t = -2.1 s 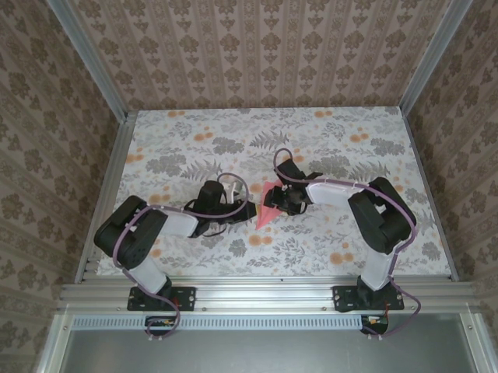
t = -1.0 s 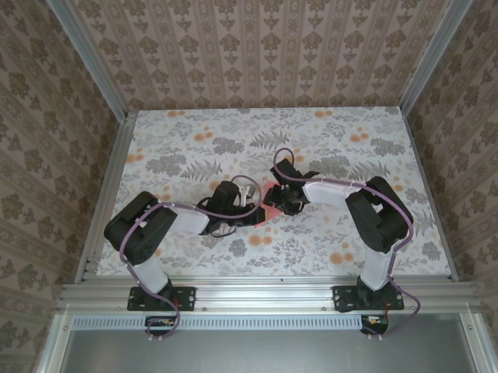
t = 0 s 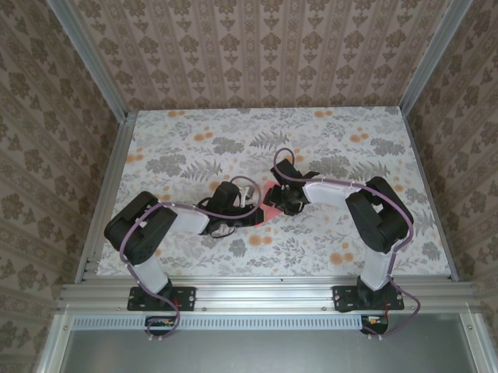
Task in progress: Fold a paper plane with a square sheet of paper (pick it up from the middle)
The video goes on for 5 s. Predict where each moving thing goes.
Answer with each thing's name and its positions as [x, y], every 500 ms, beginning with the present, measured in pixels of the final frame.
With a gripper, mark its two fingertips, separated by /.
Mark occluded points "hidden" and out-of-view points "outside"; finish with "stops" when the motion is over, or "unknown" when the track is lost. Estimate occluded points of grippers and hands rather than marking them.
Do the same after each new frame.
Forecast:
robot's left gripper: [260, 218]/[264, 218] [260, 219]/[263, 218] [260, 219]/[261, 218] [255, 210]/[257, 210] [253, 210]/[255, 210] [260, 216]/[262, 216] [263, 216]/[264, 216] [261, 217]/[262, 217] stops
robot's right gripper: [270, 207]/[283, 213] [270, 207]/[283, 213] [271, 207]/[283, 213] [271, 208]/[284, 213] [270, 208]/[284, 213] [270, 208]/[285, 213] [269, 207]/[285, 214] [269, 207]/[285, 213] [269, 206]/[284, 213] [277, 202]/[294, 210] [273, 204]/[279, 207]

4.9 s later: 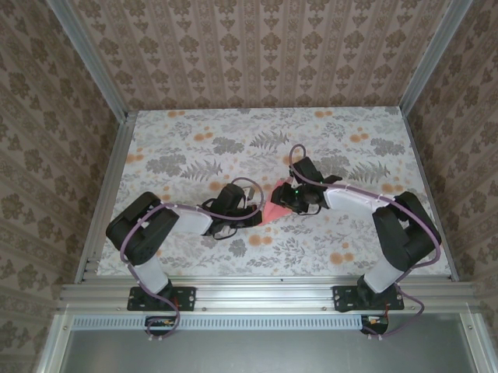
robot's right gripper: [273, 202]/[283, 206] [266, 207]/[269, 208] [267, 209]/[270, 210] [265, 208]/[268, 210] [264, 208]/[267, 209] [264, 208]/[267, 209] [264, 208]/[267, 209] [264, 208]/[267, 209] [272, 197]/[275, 198] stops

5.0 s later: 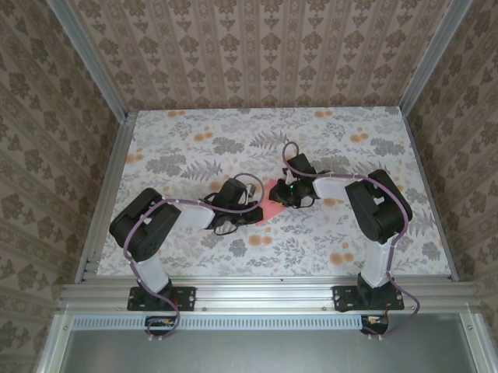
robot's left gripper: [262, 217]/[262, 217] [263, 208]/[263, 208] [266, 214]/[266, 214] [265, 215]/[265, 215] [265, 215]/[265, 215] [265, 215]/[265, 215] [264, 217]/[264, 217] [264, 217]/[264, 217] [262, 214]/[263, 214] [263, 214]/[263, 213] [259, 228]/[260, 228]
robot's right gripper: [270, 200]/[273, 202] [269, 203]/[272, 205] [269, 204]/[271, 206] [271, 203]/[273, 204] [273, 196]/[274, 197] [277, 186]/[279, 187] [286, 168]/[288, 169] [270, 197]/[272, 198] stops

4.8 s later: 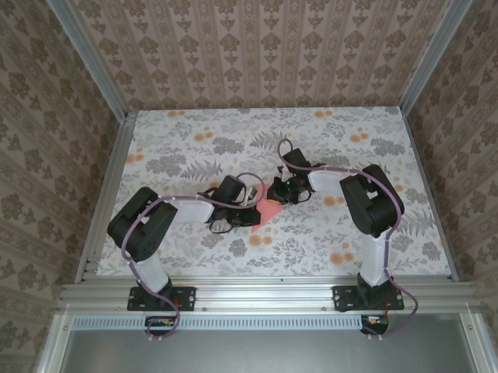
pink folded paper: [268, 205] [268, 205] [271, 204] [269, 203] [272, 203] [289, 203] [306, 204] [319, 204] hidden hidden hidden
robot's left gripper: [259, 223]/[260, 223] [249, 241]/[249, 240] [235, 218]/[241, 216] [236, 216]/[246, 212] [236, 215]/[246, 212] [235, 215]/[246, 211] [218, 209]/[230, 201] [193, 198]/[210, 184] [174, 196]/[191, 179] [170, 197]/[188, 181] [169, 198]/[188, 181]
robot's right gripper: [269, 200]/[270, 201] [268, 200]/[270, 201] [267, 186]/[276, 190] [269, 198]/[278, 203] [265, 196]/[271, 200] [263, 197]/[265, 199] [277, 194]/[277, 194] [309, 190]/[309, 190] [292, 192]/[292, 192] [277, 207]/[282, 203] [250, 211]/[260, 206]

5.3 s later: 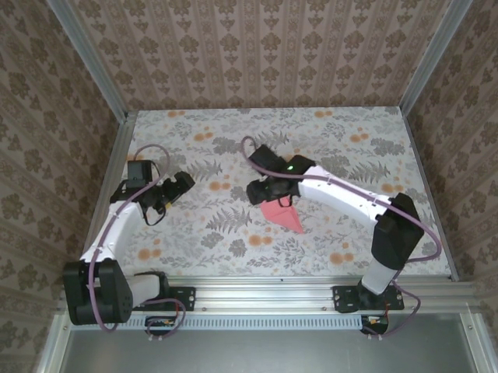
pink folded paper: [279, 210] [279, 210] [281, 206] [279, 204] [277, 203] [275, 202] [273, 202] [272, 201] [270, 202] [272, 202] [275, 200]
robot's left gripper: [172, 201]/[191, 184] [191, 204]/[212, 192] [198, 204]/[219, 194] [225, 210]/[247, 204] [256, 221]/[273, 215] [268, 213]/[277, 208] [268, 211]/[273, 209] [268, 210]/[269, 209] [263, 212]/[264, 212] [267, 210]/[268, 210] [268, 211]/[273, 211]
robot's right gripper: [254, 197]/[269, 192] [269, 197]/[283, 194] [275, 196]/[288, 194] [276, 195]/[286, 195] [275, 193]/[284, 195] [275, 192]/[283, 194] [275, 192]/[283, 194] [274, 192]/[284, 195] [282, 205]/[286, 206] [278, 215]/[279, 216] [278, 215]/[279, 216]

